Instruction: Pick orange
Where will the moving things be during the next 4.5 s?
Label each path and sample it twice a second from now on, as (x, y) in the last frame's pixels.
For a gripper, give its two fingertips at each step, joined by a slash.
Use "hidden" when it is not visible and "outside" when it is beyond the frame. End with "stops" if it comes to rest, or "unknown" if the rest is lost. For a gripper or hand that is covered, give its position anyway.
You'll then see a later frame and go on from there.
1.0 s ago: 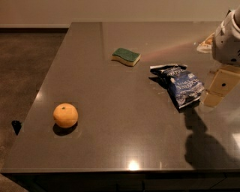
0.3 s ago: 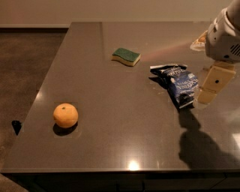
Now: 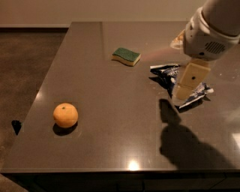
orange: (66, 116) (66, 116) (66, 116) (66, 116) (66, 116) (66, 116) (65, 116) (66, 111) (69, 94) (67, 66)
robot gripper: (177, 103)/(172, 45) (143, 106)/(138, 50) (113, 114)/(108, 58) (89, 123)/(82, 66) (79, 131)/(70, 76) (73, 140)/(62, 87) (67, 137)/(60, 97) (64, 126)/(61, 99) (66, 109)/(64, 83) (64, 81)/(61, 56)

